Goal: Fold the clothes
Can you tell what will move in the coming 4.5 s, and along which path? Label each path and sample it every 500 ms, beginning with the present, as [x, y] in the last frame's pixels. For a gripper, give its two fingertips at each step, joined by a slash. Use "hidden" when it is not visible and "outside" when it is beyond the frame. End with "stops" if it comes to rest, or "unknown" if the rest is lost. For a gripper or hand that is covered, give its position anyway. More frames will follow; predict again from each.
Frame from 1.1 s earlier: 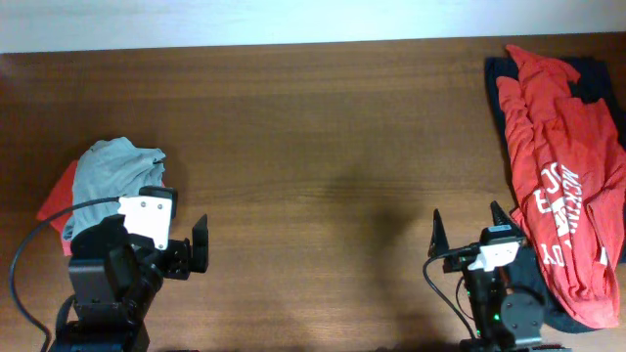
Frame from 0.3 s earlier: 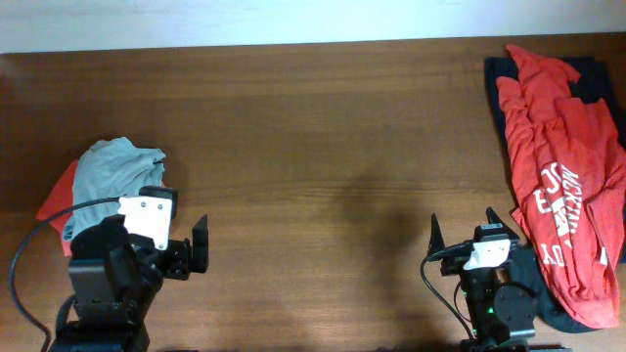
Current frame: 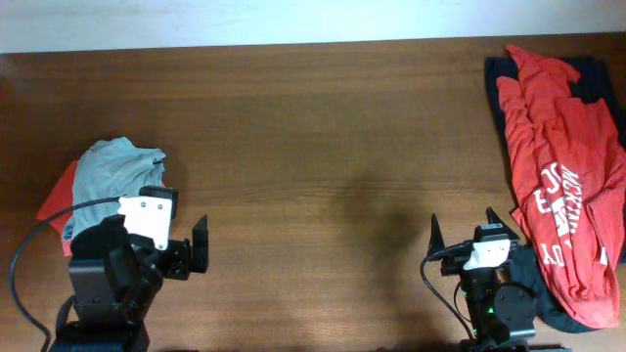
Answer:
robot's left gripper: [143, 212]/[203, 218] [161, 242]/[215, 247] [161, 221]/[215, 223] stops

